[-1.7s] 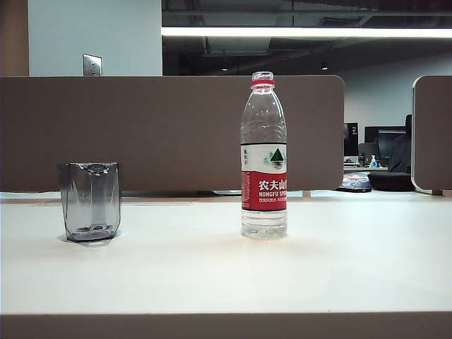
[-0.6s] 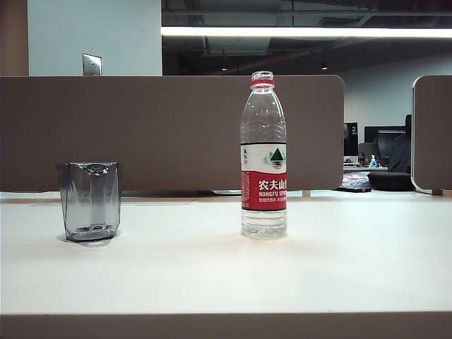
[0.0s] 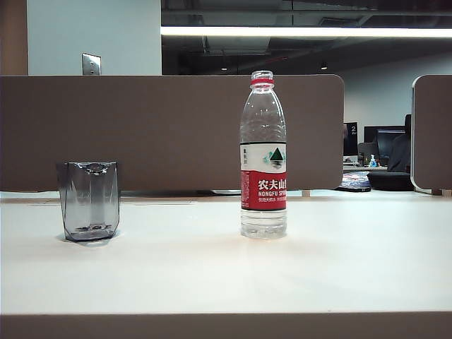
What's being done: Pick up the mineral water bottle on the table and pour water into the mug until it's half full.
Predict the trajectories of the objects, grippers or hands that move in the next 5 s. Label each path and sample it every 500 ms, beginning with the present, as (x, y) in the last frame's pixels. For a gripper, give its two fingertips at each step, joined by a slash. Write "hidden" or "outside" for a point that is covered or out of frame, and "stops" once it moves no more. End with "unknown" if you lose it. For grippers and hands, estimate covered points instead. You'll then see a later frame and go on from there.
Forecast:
clear water bottle with red label: (263, 155) (263, 155) (263, 155) (263, 155) (263, 155) (257, 146) (217, 135) (178, 134) (167, 149) (169, 143) (171, 142)
robot's right gripper: outside (380, 79)/(434, 109) (269, 140)/(316, 143) (235, 175)/(279, 175) (238, 179)/(270, 179) (240, 178)/(265, 177) (197, 156)/(219, 147) (168, 166)/(184, 148) (177, 177)/(187, 154) (184, 164)/(190, 139) (186, 164)/(188, 137)

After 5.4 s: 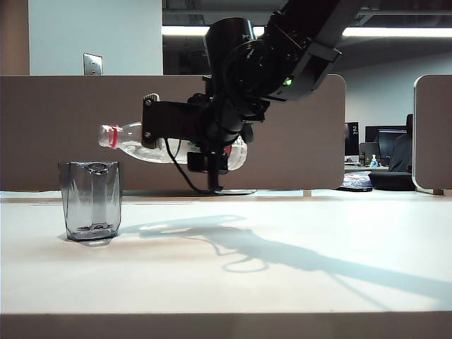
clear water bottle with red label: (174, 145) (181, 145) (178, 142) (178, 142) (177, 142) (176, 141) (176, 137) (177, 135) (177, 135) (177, 134) (175, 129)
robot's right gripper: (193, 163)/(193, 137) (198, 158)/(196, 132) (196, 158)/(193, 132) (197, 157)/(193, 131) (196, 157)/(192, 131) (196, 156)/(191, 130) (195, 150)/(191, 123) (196, 149)/(191, 122) stops

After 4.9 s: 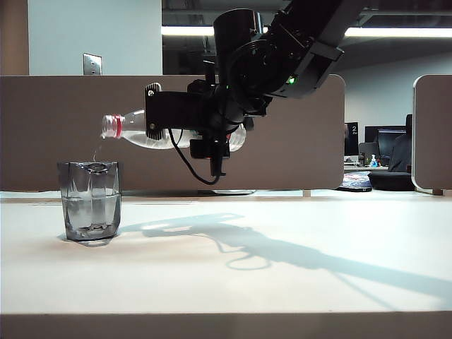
clear water bottle with red label: (174, 131) (181, 123) (187, 116) (193, 111) (216, 134) (230, 146) (228, 152) (224, 155) stops
robot's right gripper: (193, 147)/(192, 121) (182, 146)/(189, 120) (194, 133)/(208, 120) (188, 135)/(208, 129) (200, 152)/(220, 154) (214, 168)/(234, 170) (211, 173)/(233, 175) (202, 178)/(233, 180) (198, 190)/(246, 192) (205, 171)/(253, 175) (209, 152)/(260, 159)

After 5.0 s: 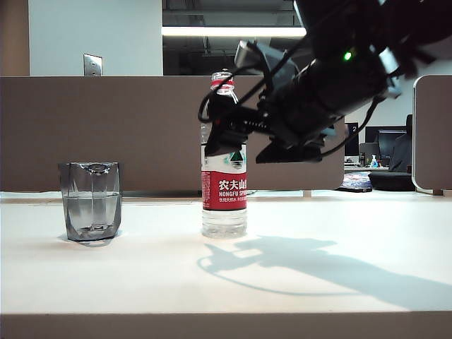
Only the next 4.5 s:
robot's right gripper: (209, 152)/(260, 159) (215, 116)/(270, 131) (289, 56)/(291, 56) (306, 48)/(307, 49) (359, 14)/(360, 14) outside outside outside stops

